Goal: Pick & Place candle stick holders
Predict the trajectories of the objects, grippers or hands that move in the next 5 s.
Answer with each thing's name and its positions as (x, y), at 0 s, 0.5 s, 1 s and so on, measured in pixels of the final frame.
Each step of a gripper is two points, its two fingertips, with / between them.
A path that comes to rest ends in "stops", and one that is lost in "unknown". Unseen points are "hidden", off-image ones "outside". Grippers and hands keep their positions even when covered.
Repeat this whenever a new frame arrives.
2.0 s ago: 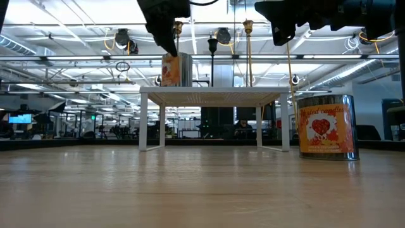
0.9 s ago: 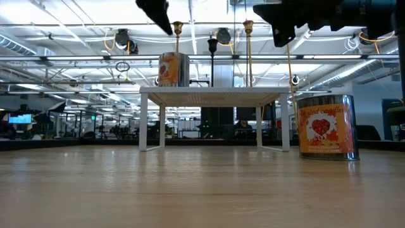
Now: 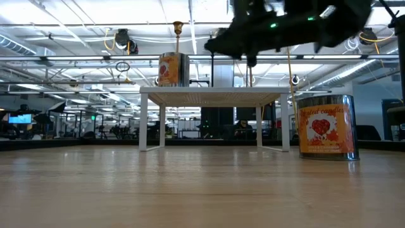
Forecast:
silver candle jar with orange label: (328, 127) (328, 127) (328, 127) (328, 127) (328, 127) (328, 127) (328, 127) (332, 127) (311, 92) (265, 25) (223, 35)
robot's right gripper: (211, 45)/(211, 45) (212, 73)/(212, 73) (215, 75)/(215, 75) (217, 77)/(217, 77) (214, 75)/(214, 75) (261, 38)/(260, 41) (343, 69)/(331, 73) (345, 84)/(332, 86) (337, 99)/(336, 99) outside (227, 11)/(227, 11)

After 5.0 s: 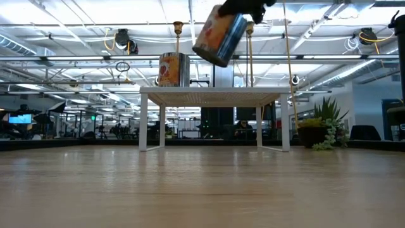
silver candle jar with orange label: (220, 36) (220, 62) (220, 66) (222, 67) (225, 68) stops
robot's right gripper: (225, 14)/(225, 15) (223, 45)/(223, 45) (225, 48)/(225, 48) (225, 50)/(224, 51) (218, 43)/(218, 45) (249, 0)/(244, 6) outside outside outside outside outside

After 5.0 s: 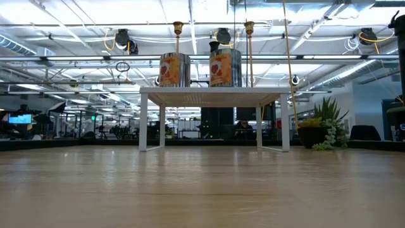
shiny silver candle jar: hidden (291, 22) (272, 33) (263, 64) (262, 70) stops
robot's left gripper: outside outside outside (130, 4)/(131, 4) (132, 8)/(133, 8) (132, 8)/(132, 8) (132, 7)/(133, 7) outside (87, 29)/(87, 28) (96, 12)/(94, 11) (82, 8)/(81, 7)
robot's right gripper: outside outside (285, 5)/(285, 6) (268, 51)/(267, 51) (266, 52)/(265, 53) (265, 52)/(264, 53) (272, 30)/(268, 34) outside outside/(319, 2) (333, 7)/(332, 7) (348, 4)/(347, 5)

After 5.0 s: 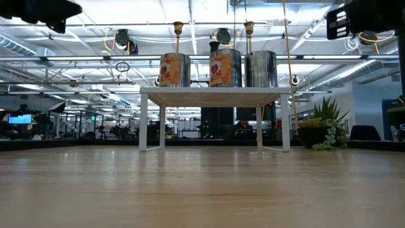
robot's left gripper: (82, 8)/(81, 7) (82, 32)/(81, 31) (86, 39)/(84, 39) (96, 54)/(94, 53) stops
robot's right gripper: (348, 4)/(347, 5) (343, 14)/(342, 14) (326, 52)/(326, 52) (326, 60)/(326, 60) stops

